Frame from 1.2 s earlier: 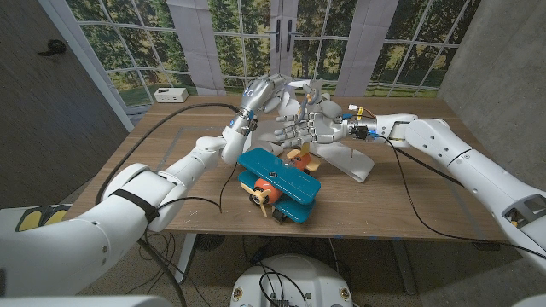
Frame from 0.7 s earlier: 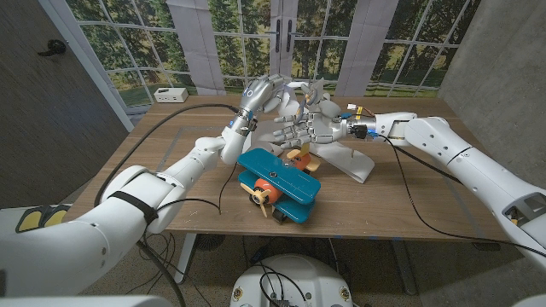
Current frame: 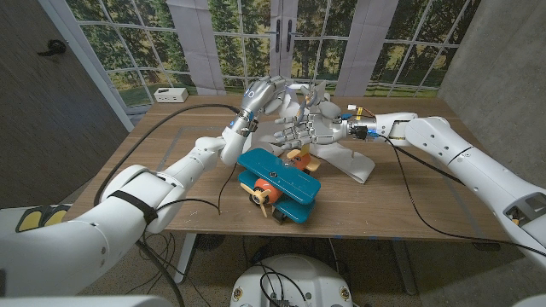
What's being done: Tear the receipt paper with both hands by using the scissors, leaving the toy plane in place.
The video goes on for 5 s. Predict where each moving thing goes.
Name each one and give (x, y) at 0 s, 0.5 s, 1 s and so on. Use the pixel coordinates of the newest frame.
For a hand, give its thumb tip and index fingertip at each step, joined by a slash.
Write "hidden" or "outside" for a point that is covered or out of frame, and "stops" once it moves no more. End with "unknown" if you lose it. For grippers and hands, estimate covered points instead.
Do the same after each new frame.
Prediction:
white receipt paper: (312, 134) (312, 134) (312, 133) (312, 133) (312, 134) (311, 134) (309, 134) (306, 133) (301, 132) (297, 130) (295, 131)
grey and orange scissors: (304, 105) (305, 106) (305, 107) (306, 107) (307, 105) (309, 104) (311, 103) (312, 101) (313, 98) (313, 96) (313, 94)
left robot hand: (285, 90)/(291, 82) (285, 91)/(292, 83) (286, 92)/(293, 84) (286, 92)/(293, 84) (285, 93)/(291, 85) (282, 92)/(289, 84) (279, 92)/(285, 83) (274, 89)/(280, 79) (268, 84)/(274, 74) (262, 80)/(268, 69) (263, 80)/(270, 69)
right robot hand: (294, 119)/(275, 122) (295, 119)/(276, 123) (296, 121)/(278, 125) (297, 123)/(278, 127) (294, 120)/(278, 134) (293, 119)/(279, 137) (293, 121)/(279, 136) (292, 120)/(279, 134) (290, 118)/(279, 131) (288, 116)/(278, 128) (289, 113)/(278, 125)

